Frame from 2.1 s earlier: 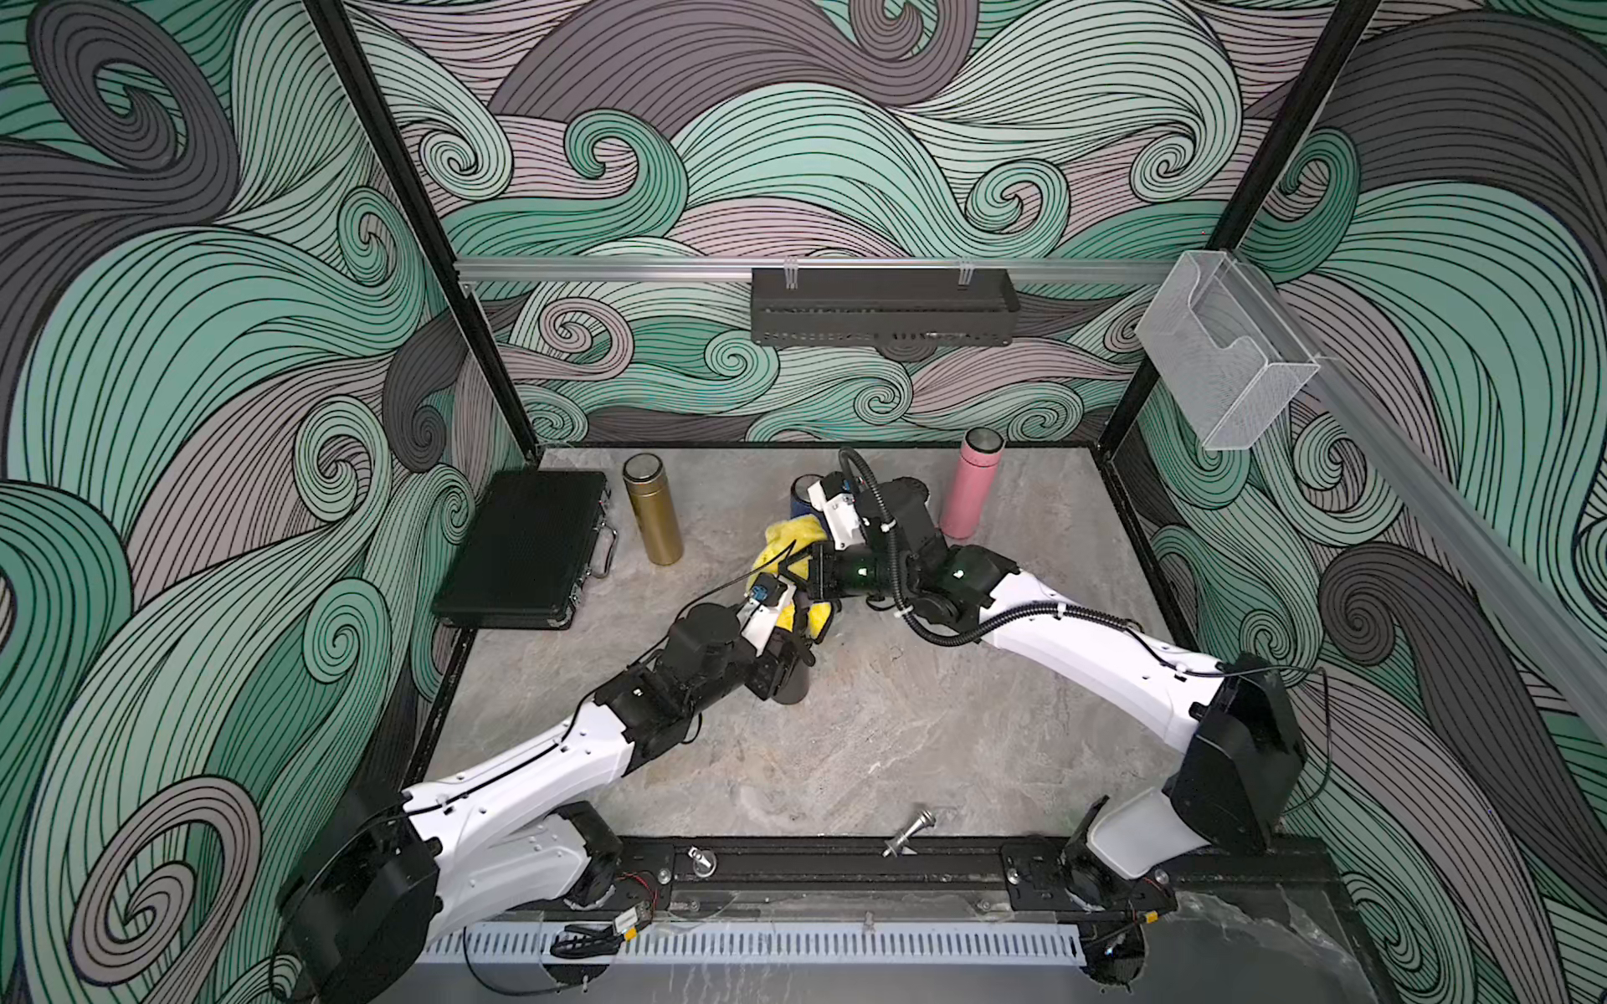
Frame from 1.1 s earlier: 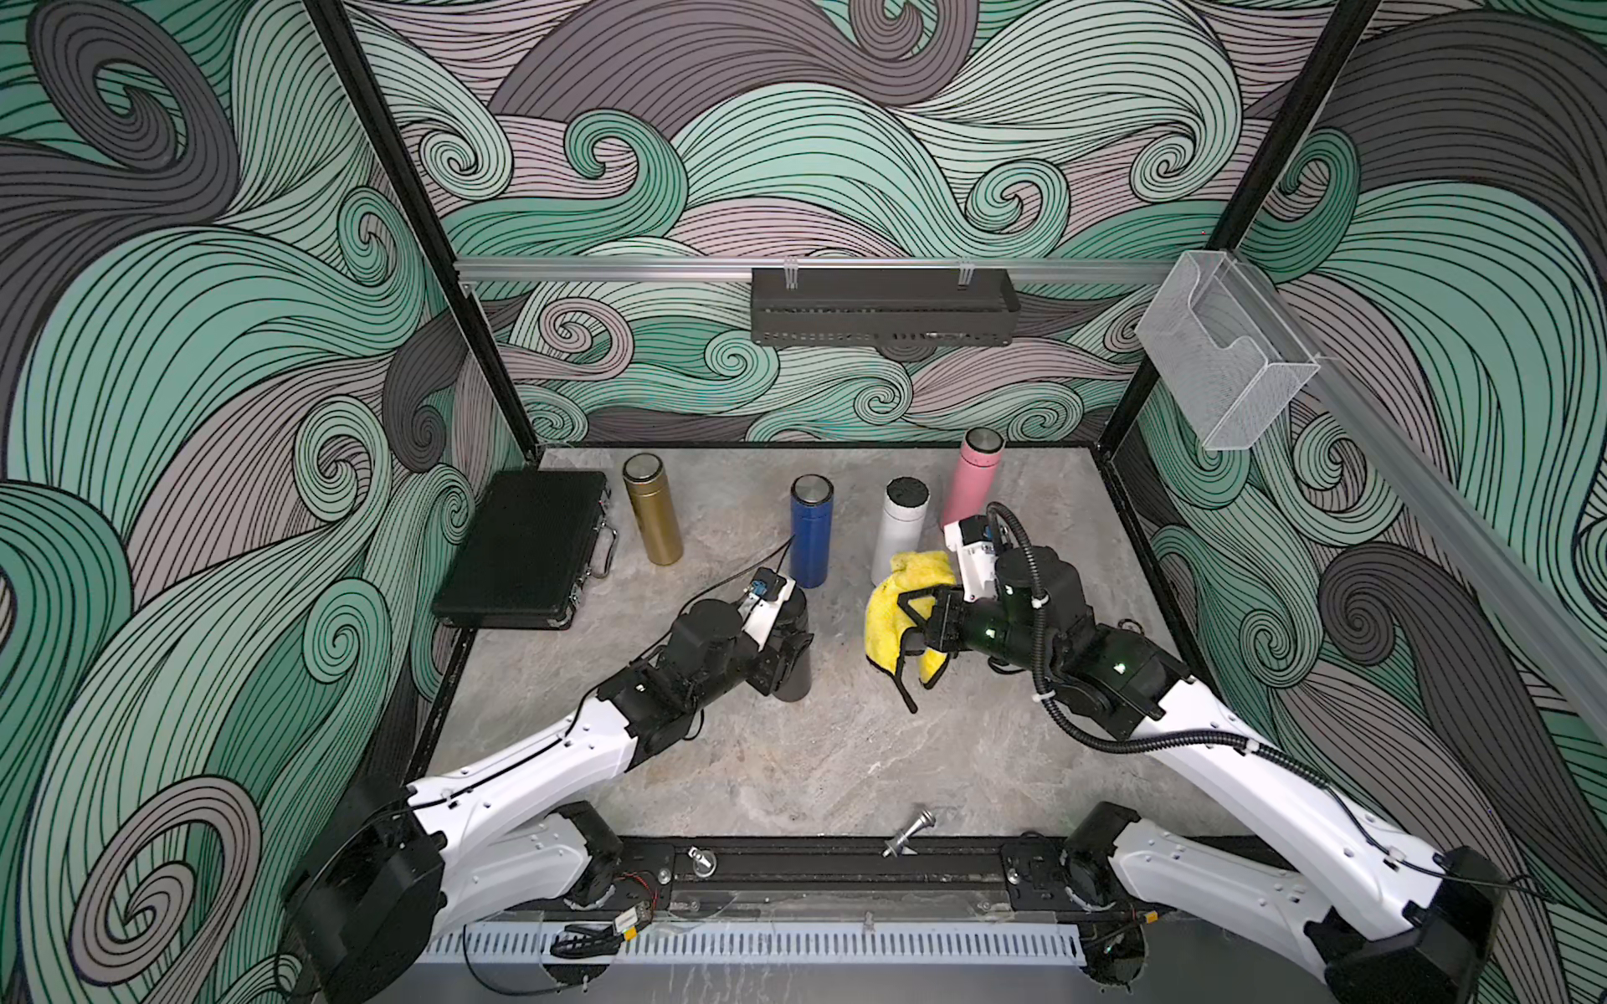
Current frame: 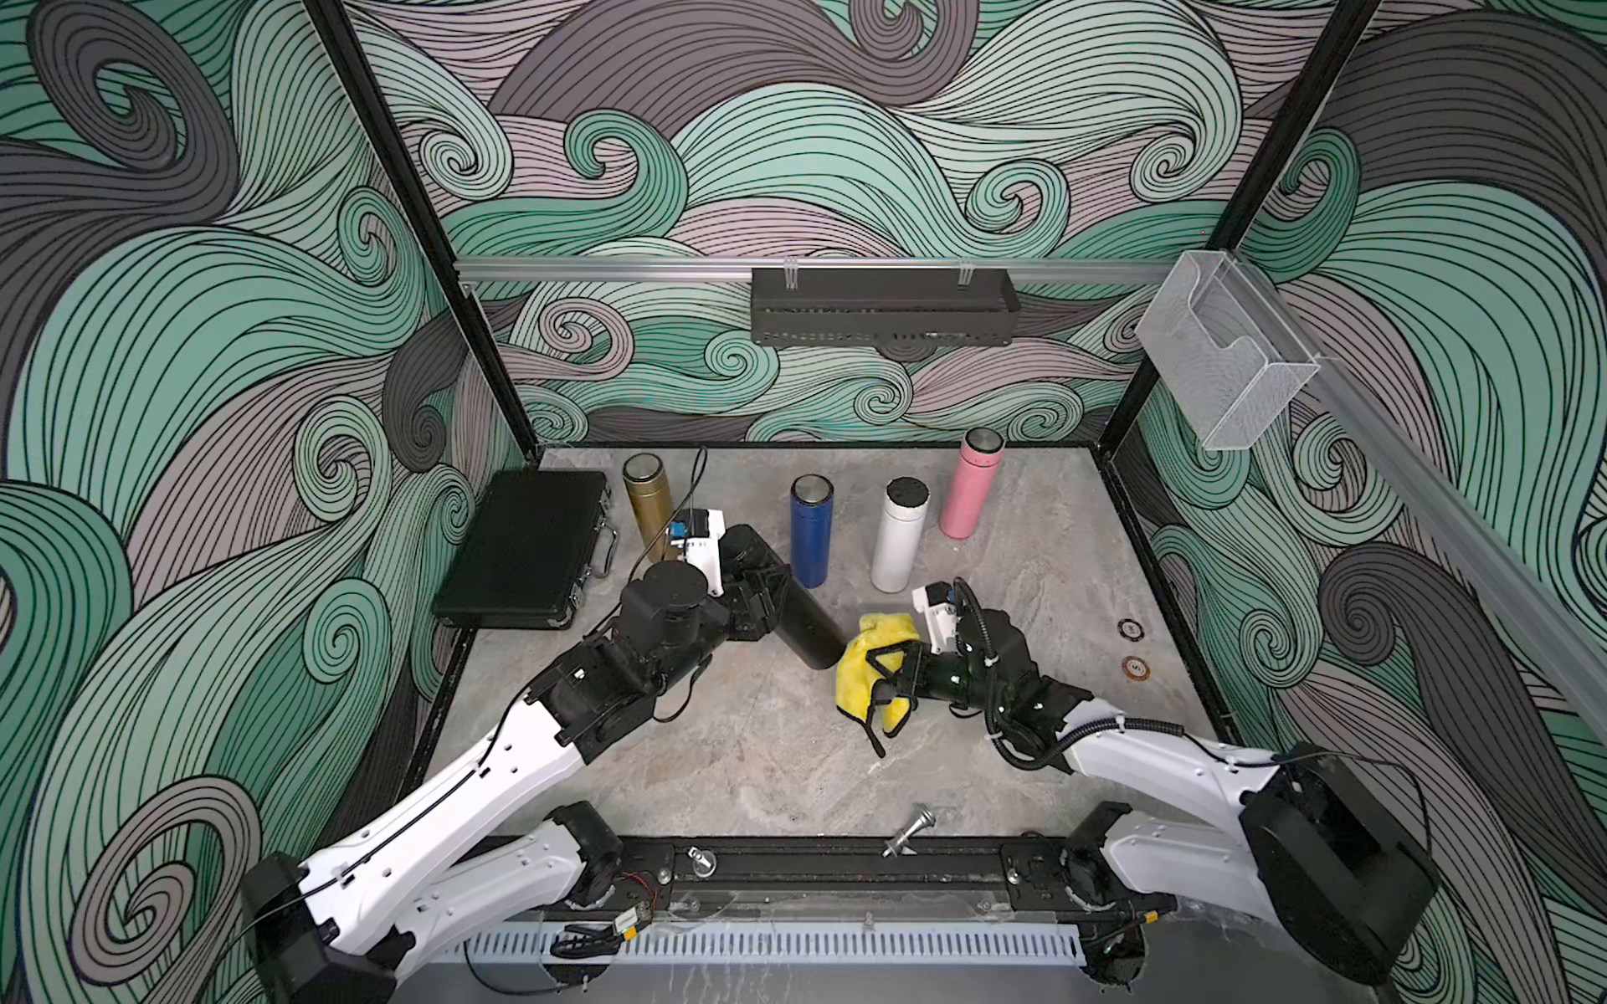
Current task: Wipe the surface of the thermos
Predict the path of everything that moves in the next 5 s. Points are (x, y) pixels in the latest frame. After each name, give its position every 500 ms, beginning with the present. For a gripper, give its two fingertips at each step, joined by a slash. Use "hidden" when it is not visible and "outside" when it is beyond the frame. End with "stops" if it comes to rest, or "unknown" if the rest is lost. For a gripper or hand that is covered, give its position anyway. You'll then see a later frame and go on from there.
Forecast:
black thermos: (788, 605) (783, 592) (773, 587) stops
yellow cloth: (876, 673) (854, 648) (861, 653) (816, 653) (831, 655) (837, 663) (813, 678) (850, 673) (836, 655) (866, 650) (836, 670)
right gripper: (871, 655)/(876, 670) (849, 633)/(854, 650) (849, 635)/(856, 653) (821, 635)/(824, 653) (828, 637)/(832, 652) (824, 647)/(832, 662) (801, 665)/(808, 680) (839, 659)/(844, 674) (826, 643)/(831, 658) (854, 635)/(859, 650) (821, 658)/(826, 673)

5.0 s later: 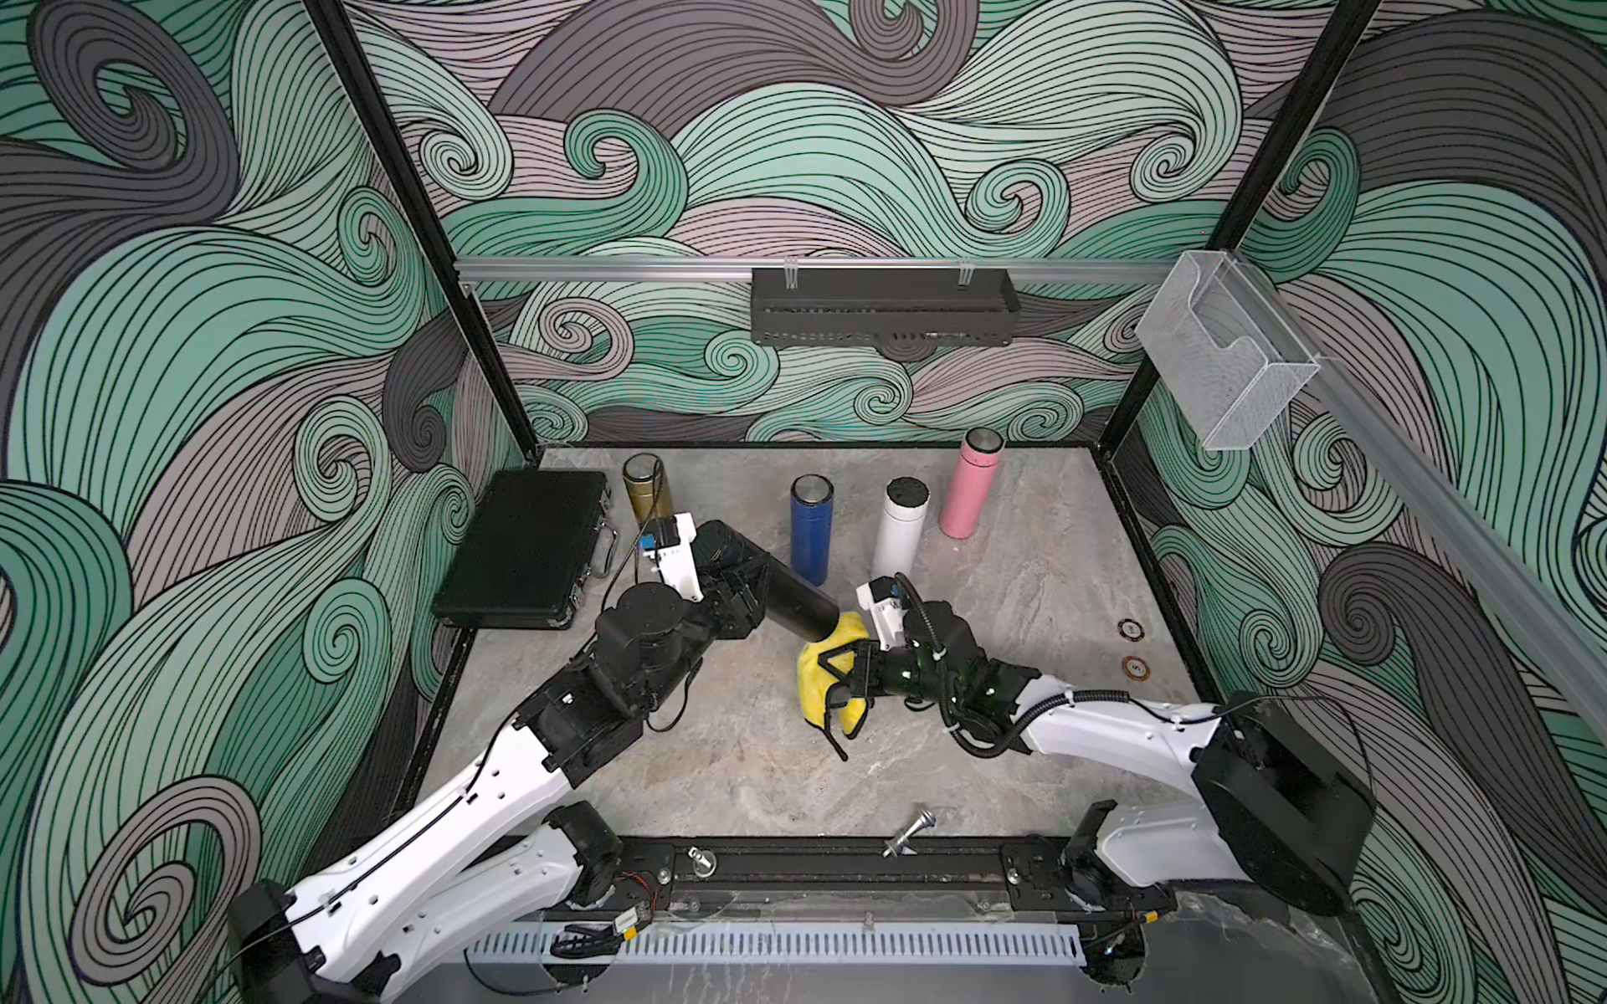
black thermos: (771, 585) (782, 595) (793, 605) (803, 615) (806, 620) (801, 625) (800, 626) (799, 627) (799, 627) (799, 627) (786, 623)
yellow cloth: (836, 670) (882, 671) (928, 672) (974, 673) (962, 673) (992, 683) stops
left gripper: (751, 555)/(751, 597) (763, 566)/(776, 598) (776, 576)/(801, 599) (788, 587)/(826, 600) (796, 587)/(834, 602) (788, 597)/(836, 615) (787, 597)/(835, 613) (785, 596)/(835, 612) (783, 595)/(834, 610) (786, 605)/(835, 619) (775, 604)/(821, 618)
right gripper: (821, 658)/(826, 673) (871, 656)/(876, 671) (922, 654)/(927, 669) (972, 653)/(977, 668) (967, 638)/(969, 663) (949, 617)/(957, 648) (935, 610)/(943, 641) (921, 602)/(930, 634) (907, 595)/(916, 627) stops

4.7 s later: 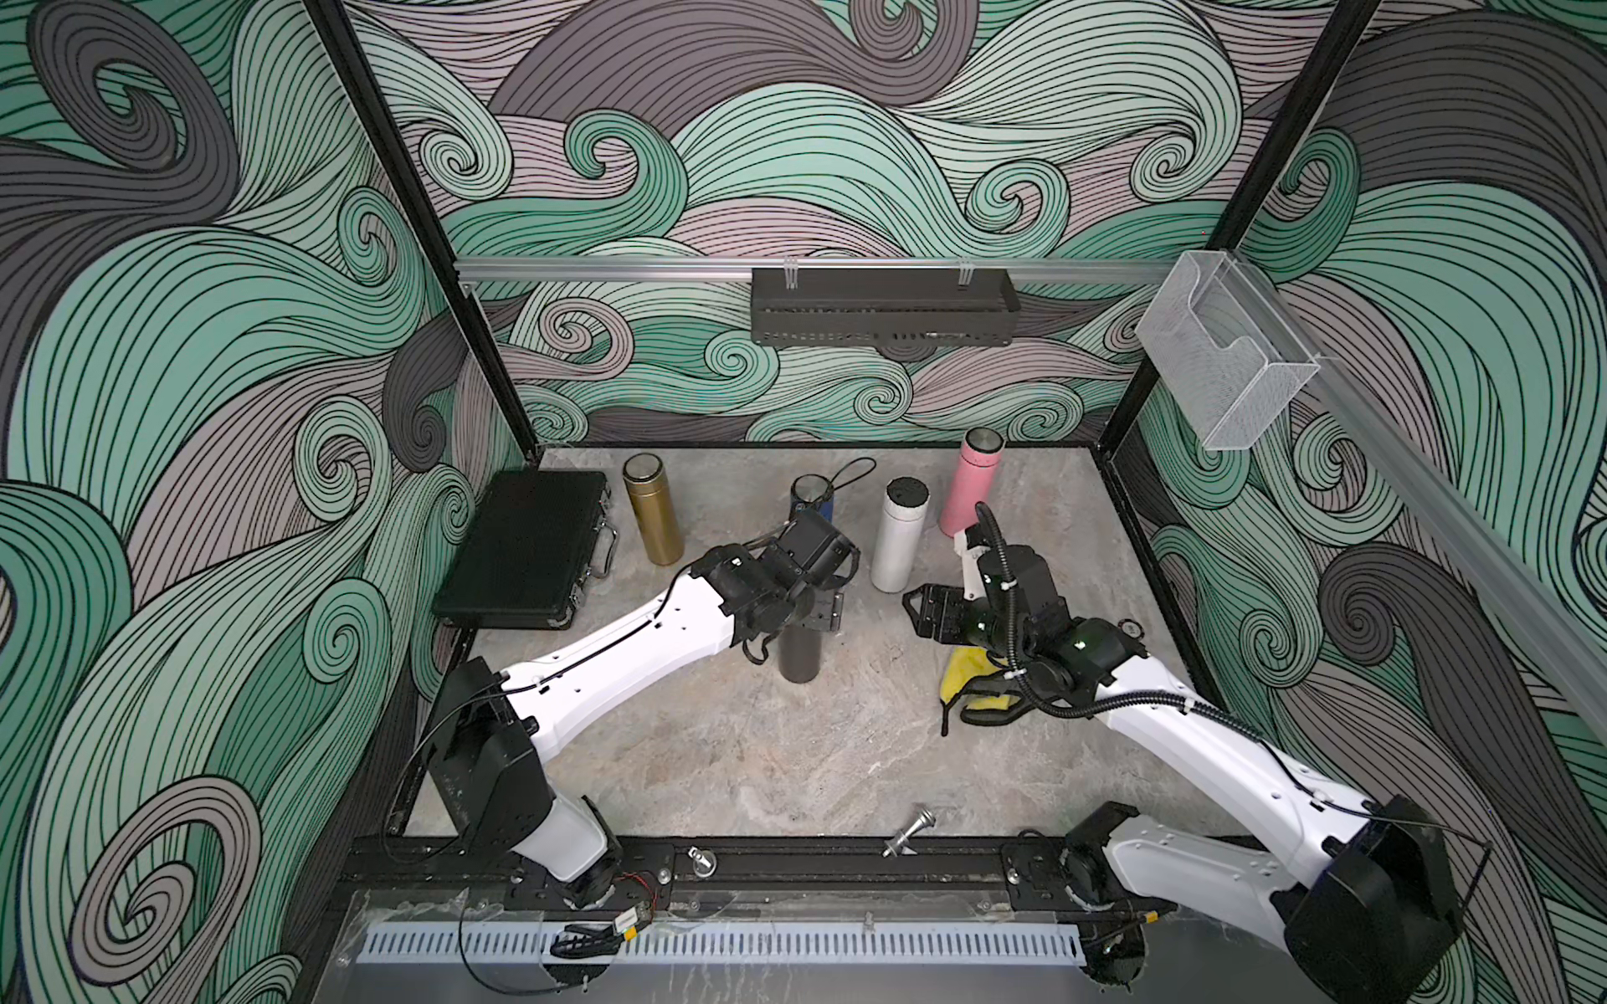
black thermos: (799, 627) (774, 619) (705, 574) (713, 517) (720, 505) stops
left gripper: (783, 607)/(834, 620) (768, 601)/(809, 616) (694, 558)/(734, 567) (696, 500)/(738, 505) (702, 488)/(745, 492) (704, 482)/(752, 486) (711, 477)/(768, 482) (752, 492)/(804, 499) (791, 532)/(846, 542) (789, 523)/(843, 532) (790, 516)/(840, 523)
right gripper: (907, 595)/(916, 627) (907, 595)/(916, 630) (900, 588)/(910, 621) (903, 572)/(915, 603) (907, 566)/(918, 597) (909, 562)/(919, 595) (912, 564)/(924, 597) (928, 576)/(943, 612) (946, 600)/(959, 637) stops

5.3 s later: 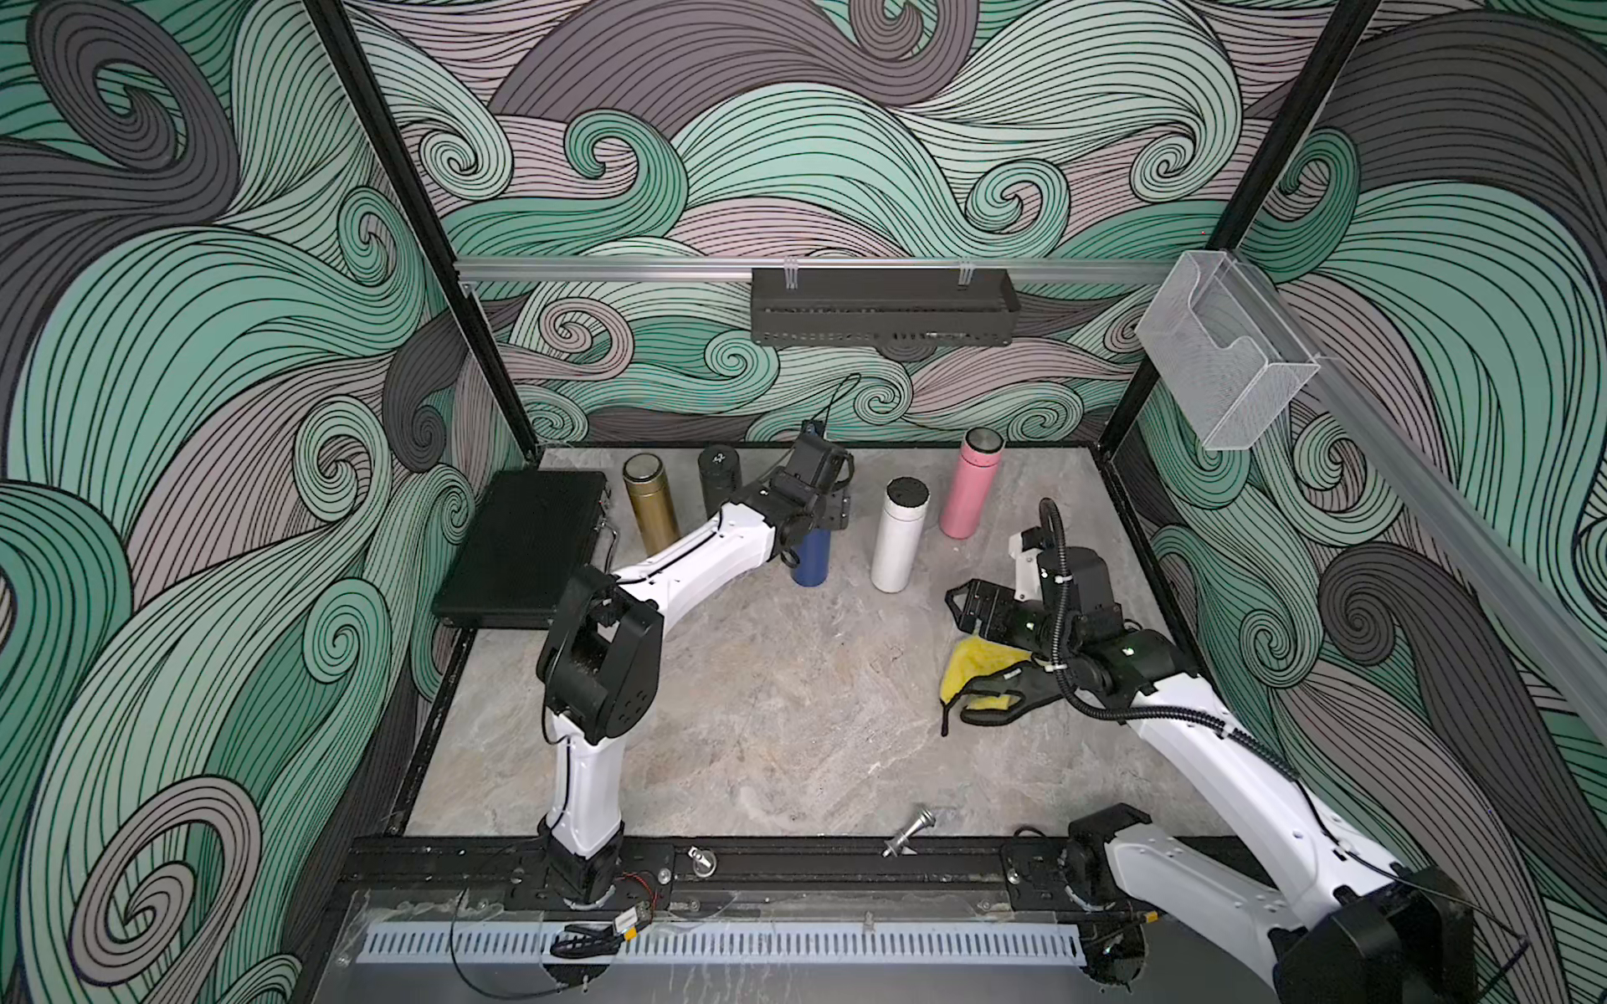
blue thermos: (811, 530) (802, 539) (780, 575) (763, 620) (761, 615) (761, 615) (761, 614) (761, 613) (758, 617) (766, 615) (768, 605)
yellow cloth: (997, 680) (997, 680) (997, 680) (997, 680) (997, 680) (999, 683) (997, 683) (995, 683) (979, 685) (904, 655) (811, 610)
left gripper: (794, 515)/(839, 520) (783, 524)/(826, 530) (760, 554)/(803, 560) (741, 595)/(783, 597) (738, 592)/(781, 595) (738, 592)/(781, 595) (738, 591)/(781, 594) (738, 590)/(781, 593) (736, 595)/(778, 597) (743, 595)/(786, 592) (743, 585)/(783, 577)
right gripper: (947, 592)/(962, 627) (954, 596)/(966, 631) (966, 608)/(972, 640) (977, 622)/(972, 653) (974, 630)/(972, 663) (969, 645)/(974, 675) (967, 651)/(975, 676) (965, 656)/(976, 677) (967, 665)/(977, 675) (896, 640)/(901, 655) (799, 597)/(803, 612)

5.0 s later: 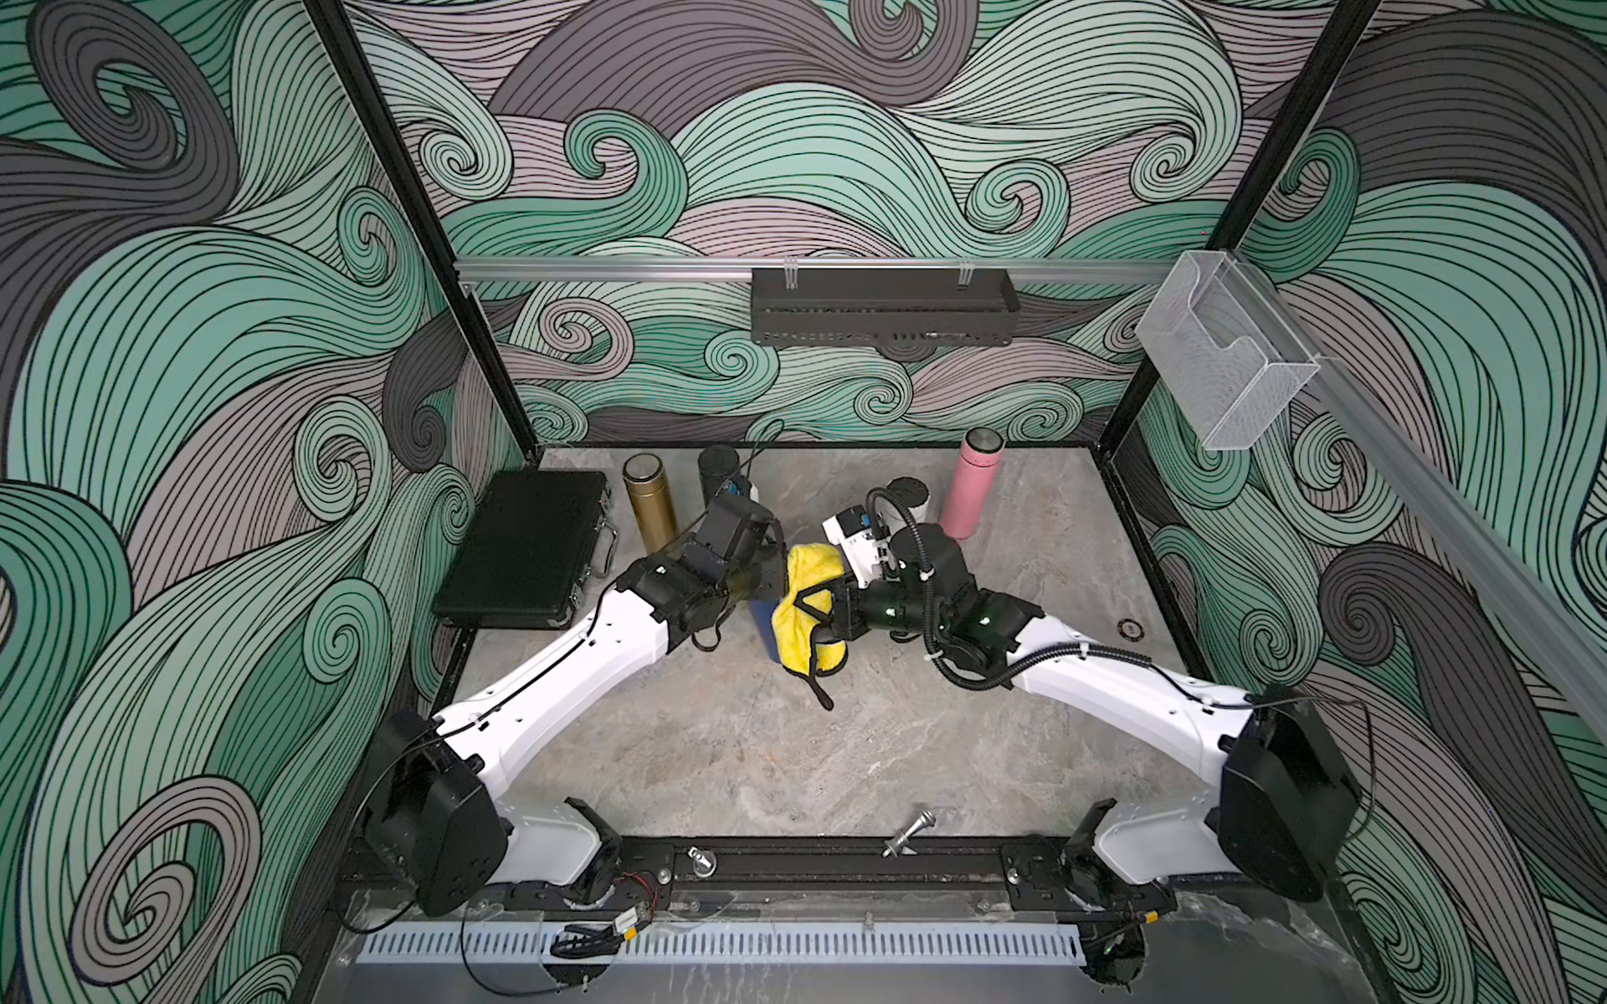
blue thermos: (768, 605) (778, 587) (781, 571) (782, 560) (783, 553) (783, 554) (780, 561) (778, 607) (776, 626) (781, 622) (796, 652)
yellow cloth: (811, 610) (799, 673) (788, 639) (799, 624) (809, 614) (806, 619) (793, 611) (844, 580) (823, 638) (816, 627) (837, 653)
left gripper: (743, 585)/(783, 577) (751, 575)/(788, 552) (761, 565)/(793, 536) (761, 559)/(790, 528) (760, 555)/(787, 523) (755, 557)/(780, 524) (753, 563)/(777, 531) (751, 605)/(783, 577) (751, 624)/(781, 594) (758, 622)/(788, 590) (767, 654)/(803, 623)
right gripper: (799, 597)/(803, 612) (786, 658)/(794, 673) (778, 626)/(785, 641) (789, 610)/(797, 625) (799, 599)/(807, 614) (795, 604)/(803, 619) (783, 596)/(791, 611) (834, 562)/(841, 577) (811, 623)/(818, 638) (803, 612)/(811, 627) (822, 638)/(830, 651)

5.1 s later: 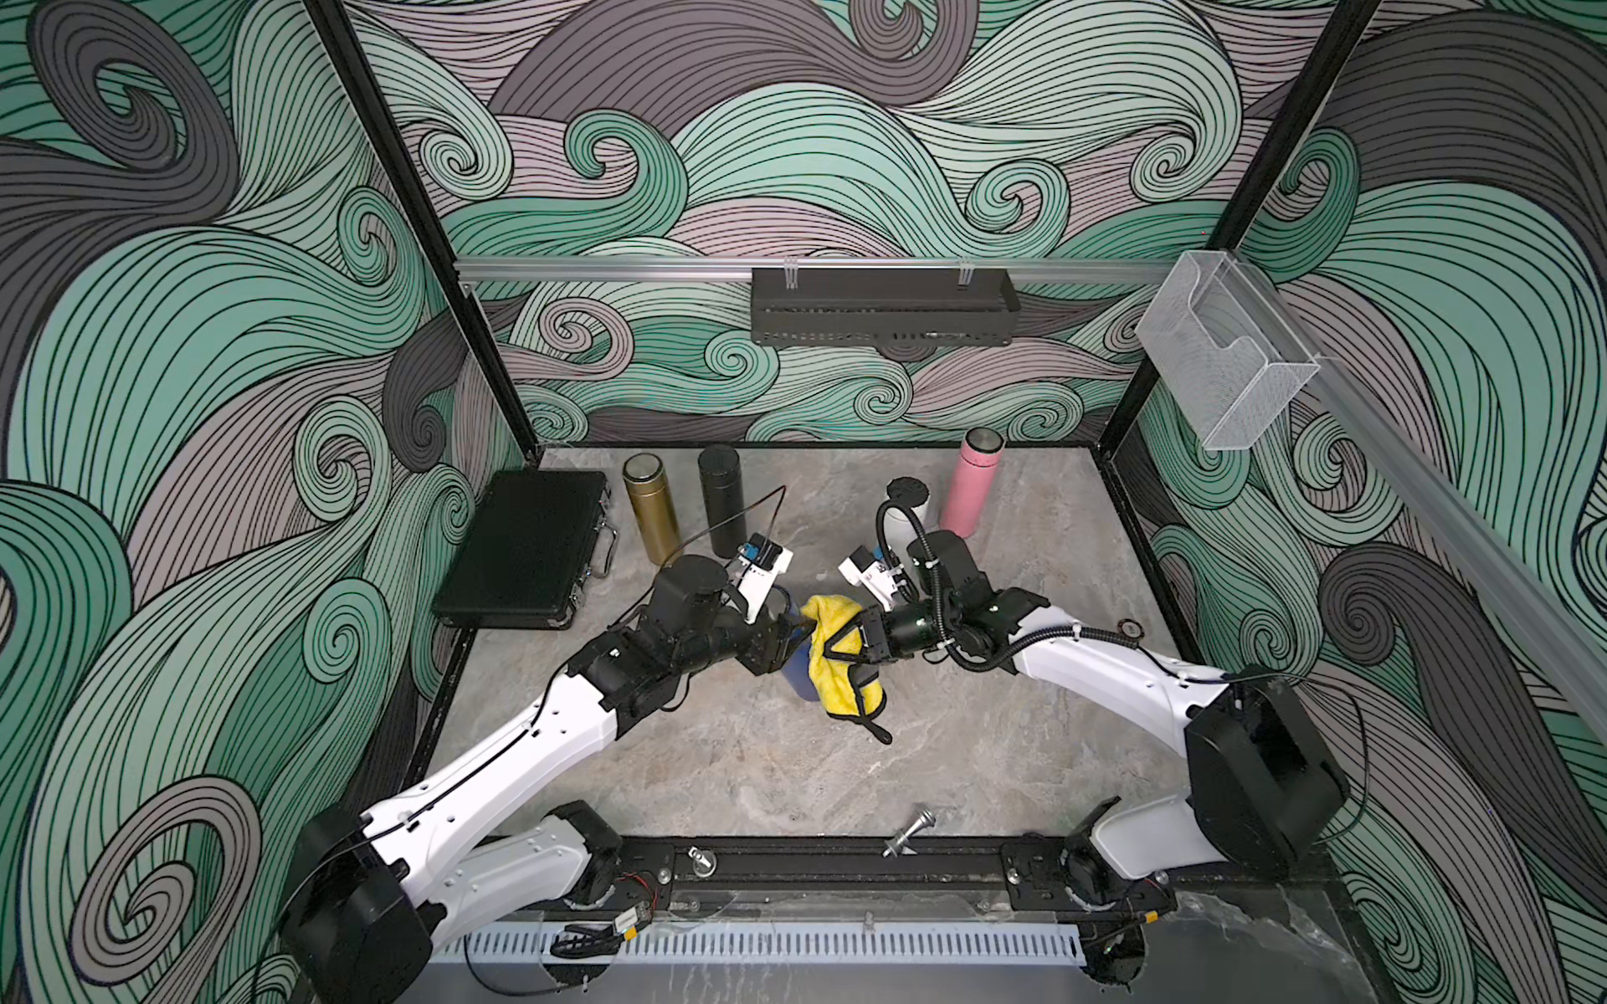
blue thermos: (799, 658) (809, 666) (820, 674) (831, 683) (831, 693) (813, 635) (801, 607) (794, 595) (788, 595) (774, 608) (761, 620)
yellow cloth: (841, 658) (838, 647) (834, 636) (831, 625) (856, 675) (859, 690) (813, 668) (808, 661) (807, 662) (858, 668) (891, 645)
left gripper: (768, 660)/(806, 630) (778, 667)/(817, 638) (788, 674)/(828, 645) (799, 680)/(839, 653) (801, 688)/(839, 663) (786, 627)/(824, 597) (781, 602)/(816, 572) (769, 594)/(802, 559) (763, 592)/(797, 558) (752, 600)/(789, 581) (743, 607)/(783, 610)
right gripper: (826, 643)/(834, 655) (824, 630)/(832, 643) (821, 617)/(830, 632) (819, 605)/(829, 620) (846, 658)/(854, 673) (844, 683)/(854, 695) (803, 655)/(811, 670) (798, 647)/(806, 662) (796, 646)/(804, 661) (849, 655)/(857, 671) (884, 633)/(891, 650)

